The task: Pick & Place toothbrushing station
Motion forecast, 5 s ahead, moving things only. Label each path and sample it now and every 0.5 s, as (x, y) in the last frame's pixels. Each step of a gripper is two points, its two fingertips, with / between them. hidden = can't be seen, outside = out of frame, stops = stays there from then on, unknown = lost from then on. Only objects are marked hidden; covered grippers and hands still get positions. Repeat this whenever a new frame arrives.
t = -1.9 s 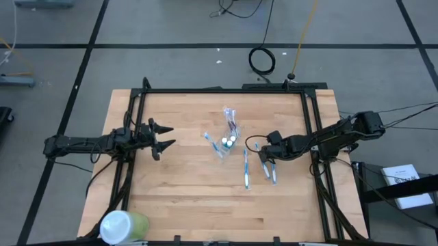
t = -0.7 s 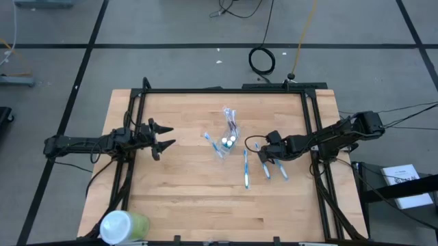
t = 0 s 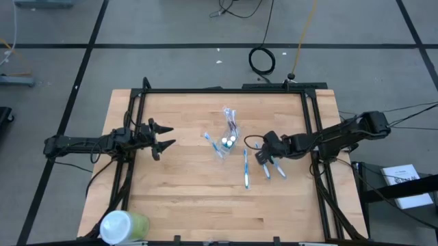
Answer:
blue and white wrapped toothbrush: (274, 162) (266, 155) (259, 149) (252, 148) (241, 149) (235, 145) (230, 142) (225, 141) (220, 142) stops
robot's right gripper: (262, 147)/(263, 146) (250, 143)/(252, 142) (243, 143)/(244, 141) (238, 144)/(239, 142) (227, 145)/(228, 142) (229, 134)/(229, 131) (225, 131)/(225, 129) (215, 131)/(215, 128) (212, 134)/(213, 132) stops

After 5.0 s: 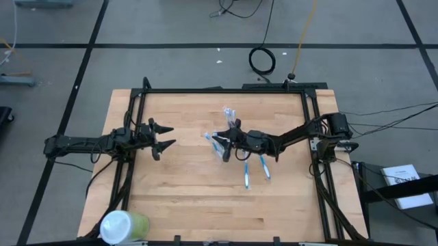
robot's right gripper: (213, 134)/(214, 132) (213, 133)/(214, 131) (214, 130)/(215, 128) (213, 131)/(215, 127) (213, 136)/(216, 128) (221, 144)/(224, 135) (236, 162)/(237, 153) (246, 163)/(248, 156) (255, 149)/(260, 143) stops

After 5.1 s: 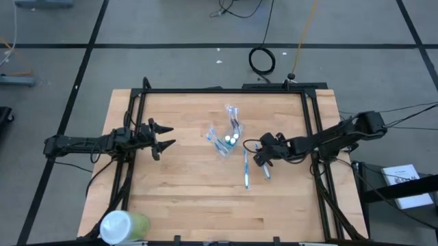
blue and white wrapped toothbrush: (263, 161) (264, 161) (264, 161) (264, 161) (267, 159) (270, 157) (262, 154) (254, 151) (246, 148) (240, 143) (227, 139)
robot's right gripper: (255, 148)/(260, 143) (253, 148)/(259, 143) (254, 147)/(258, 144) (254, 147)/(257, 144) (255, 146)/(257, 145) (255, 146)/(257, 145) (255, 146)/(256, 145) (243, 144)/(245, 142) (235, 142)/(236, 140) (230, 137)/(231, 134) (220, 129)/(221, 127)

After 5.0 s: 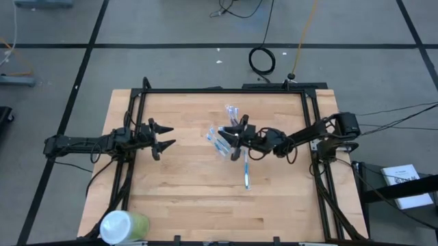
blue and white wrapped toothbrush: (227, 139) (220, 138) (216, 139) (216, 141) (216, 142) (216, 143) stops
robot's right gripper: (220, 129)/(221, 127) (210, 129)/(211, 126) (208, 132)/(209, 129) (208, 134)/(209, 132) (208, 135)/(209, 133) (208, 136)/(209, 134) (208, 137)/(209, 135) (209, 138)/(210, 135) (209, 139)/(210, 137) (208, 140)/(210, 136) (210, 141)/(212, 134)

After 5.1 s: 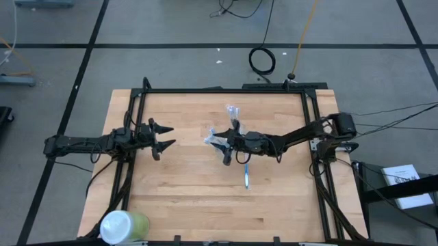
blue and white wrapped toothbrush: (246, 169) (246, 169) (246, 169) (248, 169) (249, 168) (250, 168) (251, 168) (255, 166) (257, 163) stops
robot's right gripper: (211, 141)/(213, 134) (226, 153)/(228, 145) (240, 155)/(245, 149) (241, 154)/(247, 149) (242, 154)/(247, 149) (243, 153)/(247, 149) (243, 153)/(246, 150) stops

